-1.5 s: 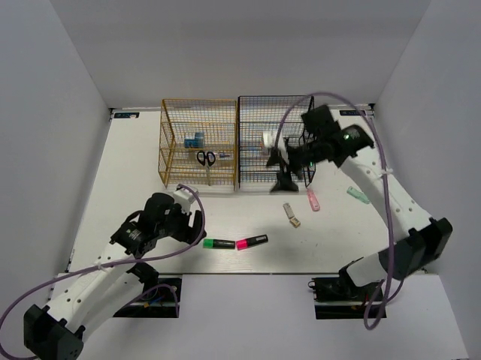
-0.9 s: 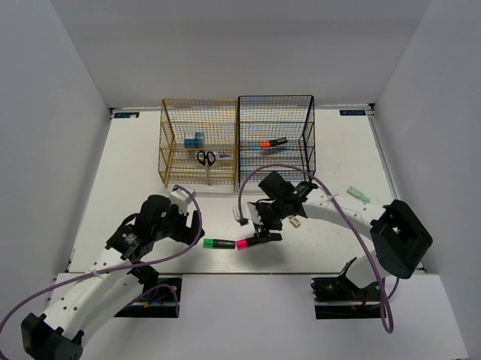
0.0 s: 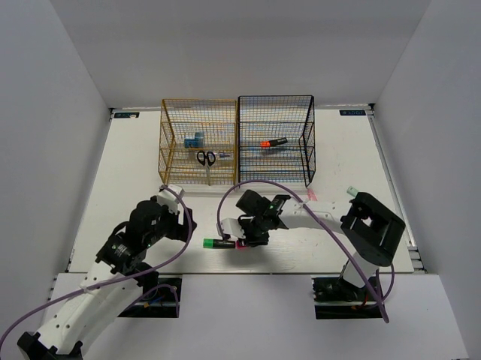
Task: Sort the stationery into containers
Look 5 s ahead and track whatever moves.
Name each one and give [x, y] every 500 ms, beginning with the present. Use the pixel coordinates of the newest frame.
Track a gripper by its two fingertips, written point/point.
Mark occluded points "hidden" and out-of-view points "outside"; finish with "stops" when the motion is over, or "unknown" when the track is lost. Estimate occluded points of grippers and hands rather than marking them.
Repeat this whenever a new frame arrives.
pink-capped black highlighter: [252, 242] hidden hidden hidden hidden [276, 138] [270, 139] stops
robot's left gripper: [176, 215]/[196, 224] [173, 214]/[194, 222] [183, 221]/[199, 228] [185, 222]/[200, 230] [185, 222]/[201, 230] [195, 229]/[197, 230] [211, 225]/[217, 235] [220, 227]/[223, 243] [213, 236]/[215, 252] [217, 238]/[218, 246] [220, 237]/[222, 244]
robot's right gripper: [252, 245]/[250, 237] [258, 240]/[256, 234] [264, 159]/[265, 152] [276, 106]/[278, 100] [282, 111]/[283, 104] [280, 119]/[282, 110] [276, 167]/[280, 150] [283, 230]/[282, 213] [284, 227]/[284, 211] stops

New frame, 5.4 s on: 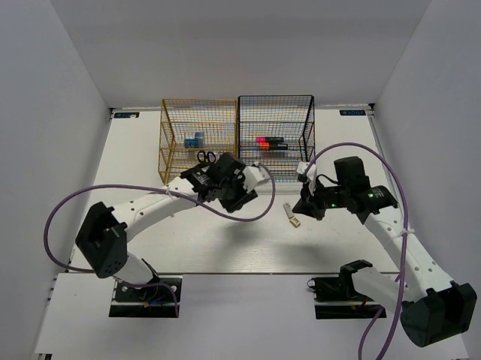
robot's left gripper: [237, 201]/[241, 208] [253, 135]/[257, 143] [263, 104]/[268, 110] [257, 96]/[270, 109] [245, 117]/[261, 127] [188, 210]/[207, 221] [188, 214]/[207, 225] [188, 214]/[207, 225] [191, 217]/[209, 228] [191, 218]/[210, 229] [200, 222]/[211, 229]
robot's right gripper: [292, 210]/[292, 210] [295, 209]/[298, 203] [296, 208]/[299, 202] [294, 211]/[301, 198] [297, 207]/[303, 200] [293, 220]/[302, 210] [291, 225]/[300, 214] [293, 221]/[295, 218] [282, 169]/[285, 166] [283, 133]/[287, 130] [283, 135]/[295, 127]

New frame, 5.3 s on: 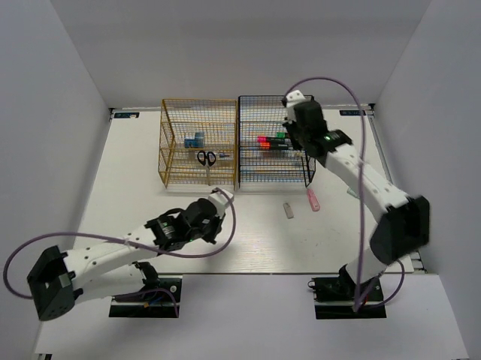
grey eraser: [288, 210] hidden hidden hidden hidden hidden hidden hidden hidden [265, 156] [265, 156]
robot's left gripper: [221, 229]/[221, 229] [277, 198]/[295, 200] [282, 201]/[299, 200] [279, 208]/[291, 206] [270, 216]/[274, 215] [260, 209]/[265, 209] [259, 134]/[263, 134] [263, 123]/[267, 122] [256, 127]/[260, 126] [248, 137]/[262, 134] [241, 149]/[266, 154]
robot's right gripper: [297, 137]/[299, 136] [332, 184]/[332, 184] [338, 189]/[338, 189] [339, 188]/[339, 188] [339, 188]/[339, 188] [329, 190]/[343, 189] [322, 197]/[322, 197] [322, 198]/[322, 198] [322, 198]/[322, 198] [319, 199]/[322, 198] [311, 213]/[324, 206]

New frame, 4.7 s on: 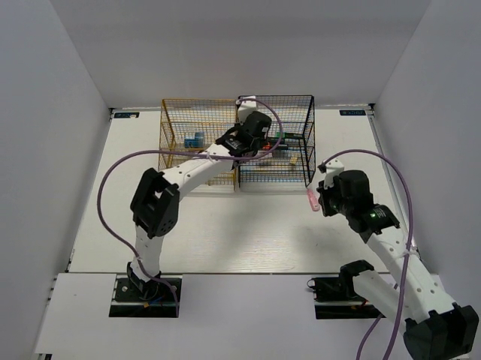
translucent pink cutter: [313, 200] [313, 200] hidden hidden hidden [311, 202] [304, 215] [298, 157] [291, 149] [286, 164] [282, 169]
robot's left gripper: [258, 136]/[258, 136] [203, 180]/[226, 190] [178, 209]/[201, 219] [178, 214]/[200, 225] stops
robot's right gripper: [320, 200]/[320, 200] [312, 220]/[324, 212] [311, 211]/[323, 205] [310, 204]/[321, 199] [311, 203]/[319, 200] [312, 204]/[317, 202] [305, 221]/[308, 217] [300, 163]/[303, 158] [297, 149]/[297, 143] [296, 163]/[296, 148] [313, 148]/[313, 148]

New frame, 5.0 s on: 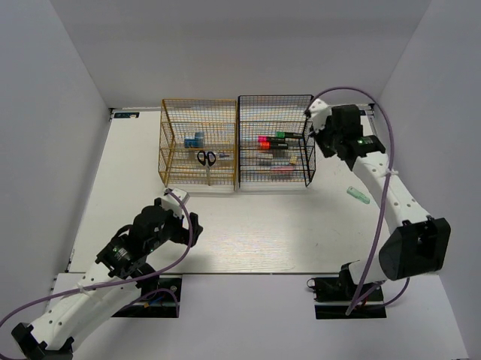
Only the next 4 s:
translucent green cutter: [358, 195] [358, 195] [358, 195] [358, 195] [358, 195] [351, 188] [324, 170] [295, 166] hidden
robot's right gripper: [321, 146]/[324, 144] [354, 194]/[368, 193] [352, 190]/[370, 183] [348, 191]/[361, 184] [352, 192]/[356, 189] [345, 200]/[349, 197] [312, 166]/[313, 160] [284, 160]/[285, 154] [284, 166]/[286, 153]

